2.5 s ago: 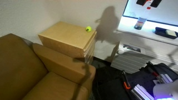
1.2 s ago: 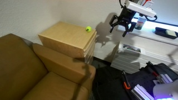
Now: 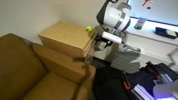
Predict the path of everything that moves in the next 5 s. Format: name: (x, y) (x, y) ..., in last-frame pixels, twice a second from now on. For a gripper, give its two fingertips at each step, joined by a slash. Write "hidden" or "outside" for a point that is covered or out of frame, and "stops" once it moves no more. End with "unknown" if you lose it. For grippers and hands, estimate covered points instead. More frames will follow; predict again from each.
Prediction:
gripper: (105, 47)/(96, 45) (101, 47)/(93, 44) (97, 49)/(89, 46) (94, 51)/(87, 47) (95, 50)/(88, 47) (112, 52)/(105, 49) (111, 49)/(104, 44) (105, 45)/(98, 39) (101, 48)/(94, 43) (98, 52)/(91, 48) (95, 50)/(88, 46)

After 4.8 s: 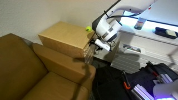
wooden drawer: (76, 38) (76, 38) (76, 38) (76, 38) (76, 38) (76, 38) (76, 38) (76, 38) (76, 38) (87, 42) (98, 46)
printed brochure: hidden hidden hidden hidden hidden hidden hidden hidden hidden (87, 42) (93, 44)
gripper: (97, 50)/(90, 46) (94, 51)/(87, 47) (93, 51)/(87, 47) (93, 50)/(87, 47) (99, 44)/(93, 39) (99, 43)/(94, 38) (95, 48)/(90, 42) (93, 50)/(87, 45) (95, 48)/(89, 44) (109, 45)/(103, 41) (123, 46)/(117, 41)

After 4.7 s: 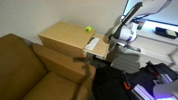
wooden drawer: (92, 44) (101, 46) stops
printed brochure: (87, 42) (96, 45) stops
gripper: (115, 45)/(109, 41) (124, 45)/(118, 41) (121, 36)/(114, 32) (110, 16)/(102, 11) (107, 11)/(100, 6) (105, 23)/(98, 20) (103, 25)/(95, 24) (94, 25)/(87, 23) (94, 26)/(88, 25) (94, 29)/(87, 27) (92, 29)/(86, 28)

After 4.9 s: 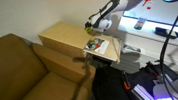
yellow tennis ball: (88, 29) (89, 29) (90, 28) (94, 31) (99, 34) (100, 38) stops
gripper: (92, 29)/(86, 28) (91, 29)/(86, 28) (91, 29)/(87, 28) (96, 27)/(92, 26) (102, 35)/(97, 33) (102, 41)/(97, 39) (100, 39)/(95, 38) (102, 39)/(96, 37) (105, 35)/(98, 34) (121, 22)/(113, 22) (138, 4)/(128, 2)

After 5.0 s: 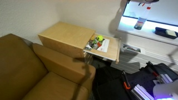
spray bottle with red trigger: (143, 16) (143, 16) (143, 16) (143, 16) (143, 16) (143, 16) (143, 17) (141, 17) (134, 20) (128, 24) (128, 27)
gripper: (138, 4)/(128, 2) (138, 3)/(128, 0) (159, 10)/(149, 8) (155, 7)/(145, 6) (153, 8)/(144, 7) (153, 5)/(147, 5) (153, 6)/(149, 5) (152, 4)/(149, 3) (142, 8)/(139, 7) (134, 12)/(131, 11) (133, 14)/(130, 13)

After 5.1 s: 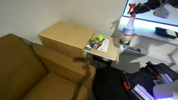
spray bottle with red trigger: (129, 27) (127, 25) (124, 26) (116, 33) (112, 29) (115, 30) stops
gripper: (133, 14)/(131, 13) (133, 11)/(131, 11) (129, 13)/(128, 12) (118, 21)/(116, 21) (113, 16)/(112, 17) (116, 18)/(115, 19) (117, 18)/(116, 19) (119, 17)/(116, 19) (122, 14)/(118, 18) (129, 13)/(123, 18) (133, 21)/(127, 25)

